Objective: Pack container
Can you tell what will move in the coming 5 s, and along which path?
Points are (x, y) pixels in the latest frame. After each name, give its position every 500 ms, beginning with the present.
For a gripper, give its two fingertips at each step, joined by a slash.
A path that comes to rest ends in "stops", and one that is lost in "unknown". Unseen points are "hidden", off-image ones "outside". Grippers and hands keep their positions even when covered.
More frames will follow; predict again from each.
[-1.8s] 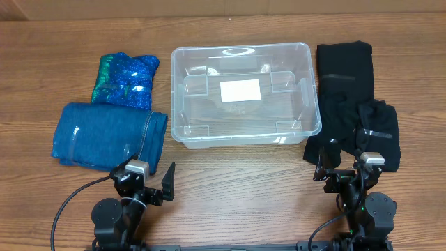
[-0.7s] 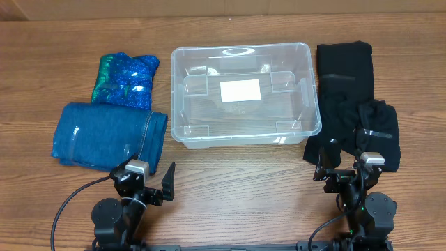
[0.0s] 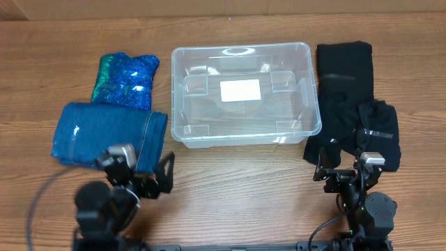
folded blue jeans: (110, 137) (110, 137) (110, 137) (115, 136) (94, 113) (170, 66) (244, 84) (253, 100) stops
blue sequined garment: (124, 91) (124, 91) (124, 91) (127, 90) (128, 92) (128, 93) (128, 93) (128, 93) (128, 93) (128, 93) (152, 83)
left gripper: (127, 146)/(172, 153) (101, 113)/(122, 127) (48, 125)/(71, 137) (66, 129)/(77, 136) (62, 100)/(60, 107) (139, 52)/(136, 74) (229, 71)/(227, 86) (218, 78)/(221, 91) (141, 67)/(147, 86) (114, 79)/(119, 92) (139, 71)/(140, 82)

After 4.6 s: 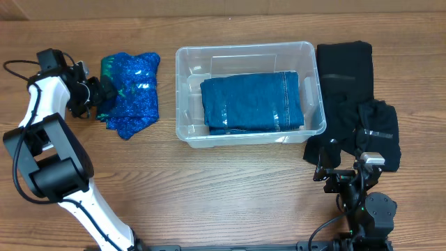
clear plastic bin: (249, 93) (249, 93) (249, 93) (249, 93) (249, 93) (249, 93) (229, 103) (224, 105) (223, 101) stops
folded blue jeans: (252, 102) (252, 102) (252, 102) (252, 102) (252, 102) (252, 102) (235, 111) (231, 113) (229, 110) stops
blue sequined garment: (128, 93) (159, 81) (189, 68) (211, 67) (222, 83) (233, 98) (210, 109) (207, 113) (204, 103) (202, 100) (202, 100)
left gripper: (111, 82)/(116, 93) (145, 68)/(146, 79) (179, 53)/(177, 66) (211, 48)/(207, 62) (241, 56)/(237, 73) (270, 64)/(268, 84) (248, 84)/(245, 101) (230, 99)/(229, 116) (224, 88)/(222, 107) (198, 54)/(198, 75) (177, 63)/(177, 83)

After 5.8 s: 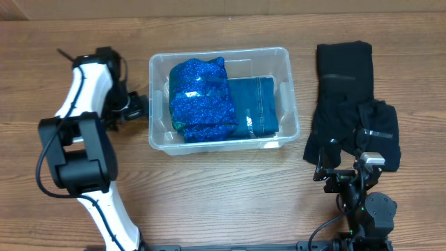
clear plastic bin: (223, 100) (229, 98) (233, 98) stops
folded blue jeans: (228, 109) (234, 107) stops
blue sequined garment: (202, 100) (209, 98) stops
narrow black garment bundle: (332, 130) (332, 130) (332, 130) (332, 130) (332, 130) (331, 130) (339, 126) (292, 85) (272, 84) (262, 95) (258, 100)
small taped black garment: (374, 136) (374, 136) (374, 136) (374, 136) (374, 136) (374, 136) (370, 137) (369, 137) (369, 137) (369, 137) (363, 130)
left gripper: (145, 98)/(148, 113) (137, 77)/(142, 96) (126, 73)/(133, 98) (110, 95)/(121, 128) (106, 99)/(118, 134) (110, 91)/(121, 125) stops
right gripper: (321, 148)/(360, 149) (321, 148)/(360, 149) (321, 148)/(358, 148) (320, 149)/(354, 146) (325, 145)/(348, 137) (334, 136)/(340, 123) (347, 132)/(349, 122) (300, 101)/(302, 93) (329, 110)/(327, 95) (382, 131)/(375, 107) (372, 127)/(372, 117)

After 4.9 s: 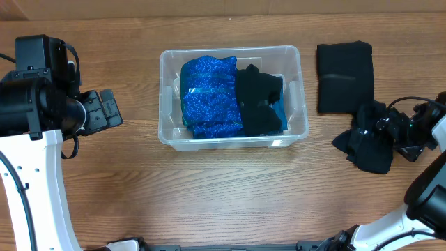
small taped black garment: (369, 137) (347, 109) (315, 87) (255, 96) (257, 100) stops
large folded black garment: (345, 78) (345, 78) (345, 78) (345, 78) (345, 78) (345, 78) (345, 78) (335, 76) (315, 72) (261, 77) (242, 104)
right gripper: (377, 132)/(376, 121) (357, 113)/(358, 104) (327, 96)/(329, 88) (258, 95)/(261, 86) (251, 98)/(253, 83) (291, 87)/(290, 69) (366, 75)/(364, 64) (358, 85)/(358, 76) (335, 82)/(336, 73) (276, 74)/(277, 65) (253, 94)/(255, 86)

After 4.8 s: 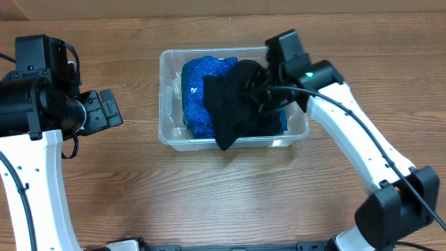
large folded black garment: (240, 102) (245, 109) (244, 110) (242, 108) (242, 96) (245, 94) stops
right gripper: (247, 93)/(249, 85) (265, 96)/(266, 86) (263, 92)/(264, 81) (252, 91)/(252, 79) (254, 76)/(254, 64) (264, 82)/(265, 64) (261, 81)/(262, 67) (249, 81)/(249, 66) (272, 95)/(270, 74) (302, 131)/(292, 93) (348, 108)/(393, 94)

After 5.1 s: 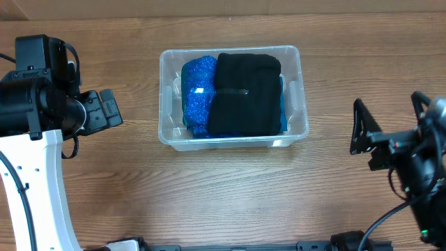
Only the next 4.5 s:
left gripper: (111, 90)/(122, 123) (111, 90)/(122, 123) (111, 90)/(122, 123) (111, 90)/(122, 123) (90, 92)/(117, 116) (57, 107)/(114, 111) (104, 154)/(151, 153) (115, 165)/(159, 163) stops
right gripper: (358, 100)/(417, 93) (341, 134)/(388, 135) (330, 152)/(369, 155) (326, 154)/(363, 157) stops

